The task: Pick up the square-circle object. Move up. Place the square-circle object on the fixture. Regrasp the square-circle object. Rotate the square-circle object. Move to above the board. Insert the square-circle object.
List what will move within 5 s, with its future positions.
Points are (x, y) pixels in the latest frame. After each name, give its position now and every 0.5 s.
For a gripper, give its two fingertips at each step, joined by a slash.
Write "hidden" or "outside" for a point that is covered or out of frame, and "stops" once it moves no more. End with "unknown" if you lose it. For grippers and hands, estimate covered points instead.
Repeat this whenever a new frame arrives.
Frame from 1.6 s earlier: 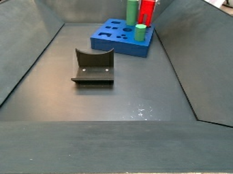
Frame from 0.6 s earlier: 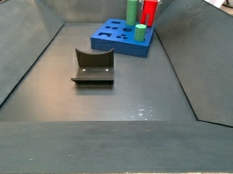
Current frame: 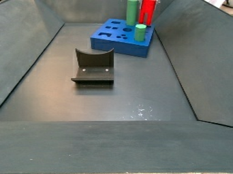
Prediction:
gripper: (143, 8)/(151, 9) (141, 7)/(150, 8) (142, 8)/(150, 9) (143, 10)/(152, 11) stops

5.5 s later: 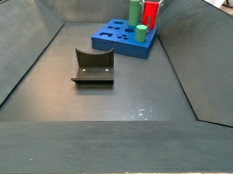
red two-pronged square-circle piece: (150, 15) (150, 15) (150, 15) (150, 16) (150, 17) (148, 19) (146, 20) (146, 19) (145, 17) (145, 18) (144, 20)
blue board with shaped holes: (125, 37) (125, 37) (125, 37) (125, 38) (124, 39) (122, 41) (121, 41) (121, 41) (121, 40) (120, 40) (119, 41)
tall green round peg: (134, 13) (134, 13) (134, 13) (135, 13) (134, 14) (132, 15) (130, 15) (130, 15) (129, 15) stops
short green hexagonal peg: (141, 33) (141, 33) (141, 33) (141, 34) (141, 35) (139, 37) (138, 38) (137, 38) (138, 36) (138, 37) (135, 37)
gripper: (145, 12)/(154, 13) (144, 11)/(153, 12) (145, 12)/(154, 12) (146, 12)/(154, 13) (145, 14)/(154, 15) (143, 16)/(151, 16) (141, 17)/(150, 19) (142, 17)/(150, 18) (141, 15)/(149, 16) (140, 15)/(149, 16) (139, 17)/(148, 18)

